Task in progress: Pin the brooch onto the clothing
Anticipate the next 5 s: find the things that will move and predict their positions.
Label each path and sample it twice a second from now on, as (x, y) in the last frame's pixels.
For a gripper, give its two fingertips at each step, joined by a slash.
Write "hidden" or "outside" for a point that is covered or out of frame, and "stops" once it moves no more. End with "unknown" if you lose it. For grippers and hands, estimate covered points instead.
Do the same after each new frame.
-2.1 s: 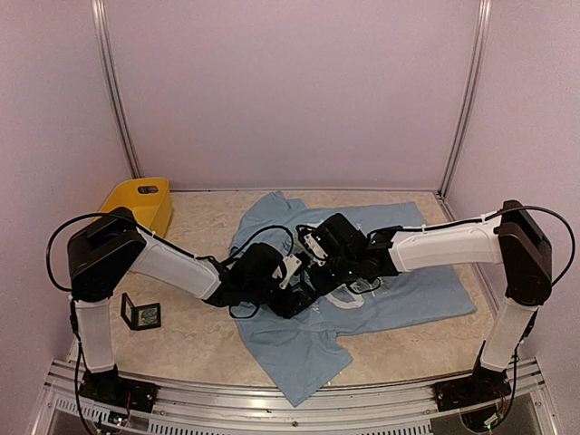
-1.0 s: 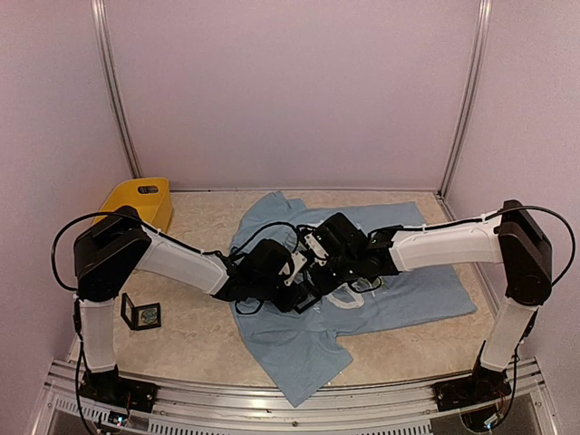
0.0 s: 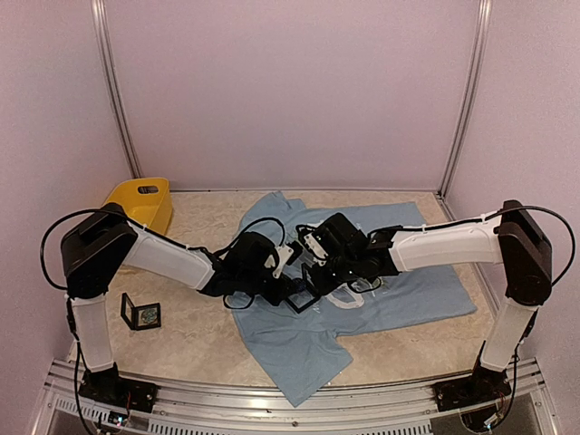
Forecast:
round blue brooch: (297, 285) (299, 286) (298, 286) (299, 287) (298, 282) (292, 256) (277, 238) (263, 233) (260, 231) (269, 225) (291, 202)
black hinged display case: (304, 292) (304, 292) (304, 292) (304, 292) (306, 287) (319, 266) (384, 244) (451, 229) (452, 225) (447, 224) (447, 225)
robot's left gripper: (292, 287)/(297, 290) (286, 275)/(299, 283) (292, 279)/(305, 286) (297, 285)/(303, 288) (299, 282)/(300, 283) (290, 249)/(291, 249) (264, 215)/(265, 215) (259, 228)/(259, 228) (257, 227)/(258, 227) (268, 223)/(269, 224) (287, 195)/(288, 196)
robot's right gripper: (315, 277)/(317, 276) (315, 277)/(318, 275) (315, 277)/(318, 276) (316, 277)/(318, 275) (316, 276)/(318, 275) (335, 251)/(337, 250) (455, 220)/(458, 220) (470, 224)/(472, 225) (459, 216)/(461, 216) (451, 210)/(467, 213) (355, 174)/(355, 154)

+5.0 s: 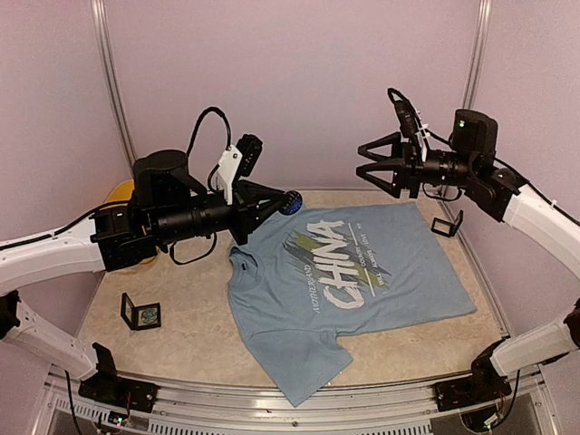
round blue brooch: (290, 202) (305, 204) (307, 200) (321, 184) (332, 171) (319, 178) (314, 180) (311, 177) (303, 179) (309, 213) (312, 228)
robot's left gripper: (286, 197)/(287, 198) (302, 199)/(303, 200) (301, 196)/(302, 197) (274, 167)/(298, 187) (287, 169)/(309, 176) (301, 177)/(312, 180) (313, 180)/(313, 180) (310, 178)/(311, 178) (299, 184)/(300, 185) (306, 217)/(307, 218) (308, 231)/(308, 232)
robot's right gripper: (358, 170)/(360, 151) (305, 217)/(301, 201) (302, 213)/(302, 212) (330, 191)/(331, 190) (330, 166)/(331, 166) (324, 170)/(325, 169) (320, 171)/(320, 171) (315, 175)/(330, 161) (358, 128)/(390, 74) (325, 199)/(321, 186) (315, 224)/(312, 214)

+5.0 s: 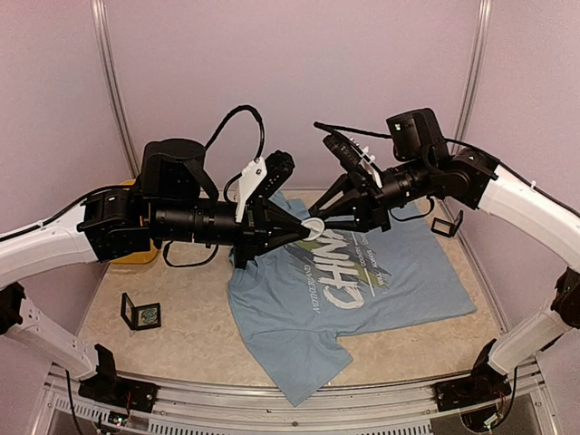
round blue brooch: (312, 228) (310, 226) (308, 223) (309, 211) (313, 194) (317, 178) (314, 182) (314, 190) (313, 191) stops
robot's left gripper: (308, 230)/(309, 232) (307, 228)/(308, 229) (306, 226)/(306, 227) (288, 205)/(300, 228) (300, 176)/(307, 189) (307, 183)/(307, 184) (305, 190)/(305, 190) (305, 195)/(305, 196) (305, 199)/(306, 199) stops
robot's right gripper: (314, 224)/(311, 214) (323, 227)/(316, 209) (314, 224)/(314, 224) (320, 205)/(320, 205) (324, 183)/(323, 182) (323, 187)/(321, 181) (319, 197)/(316, 176) (316, 195)/(313, 180) (314, 193)/(313, 189) (309, 194)/(308, 186) (311, 213)/(306, 186)

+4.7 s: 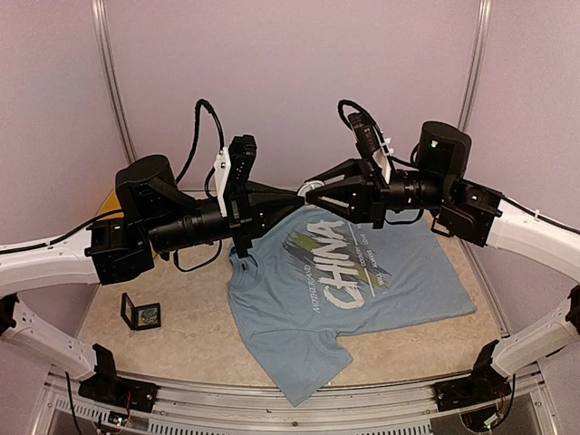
round blue brooch: (311, 192) (311, 197) (310, 198) (309, 200) (312, 194) (321, 222) (331, 265) (329, 268) (321, 266) (315, 268) (309, 275)
robot's left gripper: (303, 199)/(303, 200) (302, 202)/(303, 203) (301, 205)/(301, 206) (301, 206)/(301, 207) (299, 201)/(301, 207) (249, 240)/(266, 246) (243, 296)/(262, 299) (247, 302)/(270, 314) (264, 290)/(277, 314) (279, 305)/(283, 316) (282, 311)/(282, 311)
robot's right gripper: (308, 195)/(307, 185) (319, 225)/(311, 191) (327, 203)/(323, 187) (320, 197)/(319, 192) (316, 200)/(316, 199) (333, 241)/(333, 241) (334, 267)/(335, 267) (337, 272)/(337, 272) (322, 262)/(322, 262) (317, 269)/(317, 269) (311, 281)/(311, 281)

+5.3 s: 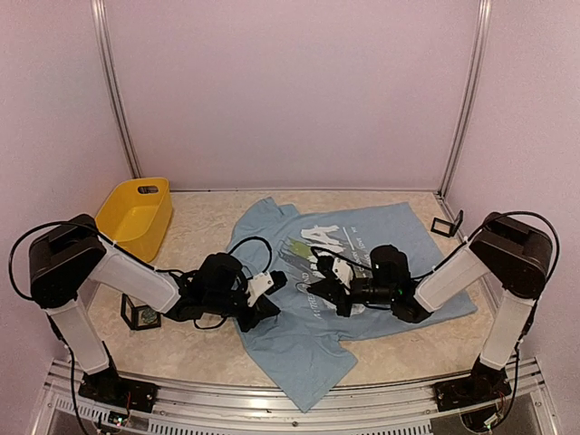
round blue brooch: (304, 286) (297, 299) (292, 306) stops
robot's right gripper: (308, 290)/(308, 289) (299, 302)/(299, 302) (297, 309)/(297, 308) (296, 312)/(297, 311) (294, 309)/(295, 309) (294, 310)/(294, 310) (294, 310)/(294, 309) (304, 317)/(304, 305) (302, 313)/(302, 313) (304, 311)/(304, 309) (297, 319)/(295, 299)

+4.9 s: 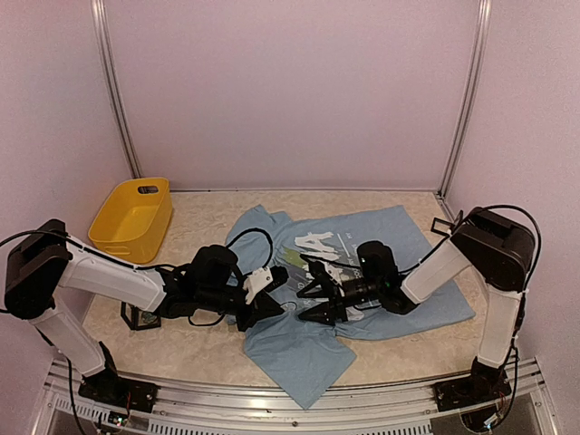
round blue brooch: (288, 307) (288, 307) (286, 305) (285, 301) (285, 302) hidden (280, 316) (278, 314) (274, 309) stops
light blue printed T-shirt: (332, 284) (332, 284) (332, 284) (332, 284) (332, 284) (331, 285) (329, 287) (328, 285) (324, 277) stops
robot's left gripper: (282, 311)/(282, 311) (282, 311)/(283, 311) (281, 310)/(281, 310) (280, 306)/(280, 306) (280, 306)/(280, 306) (277, 306)/(279, 310) (285, 309)/(292, 336) (240, 269)/(252, 271) (234, 247)/(250, 248) (181, 255)/(203, 246) (142, 311)/(172, 291)
robot's right gripper: (299, 317)/(298, 297) (288, 314)/(287, 305) (286, 309)/(285, 302) (286, 304)/(286, 300) (291, 303)/(291, 297) (297, 294)/(299, 282) (318, 274)/(323, 267) (372, 271)/(372, 271) (372, 251)/(372, 251) (343, 246)/(349, 243) (342, 265)/(350, 260)

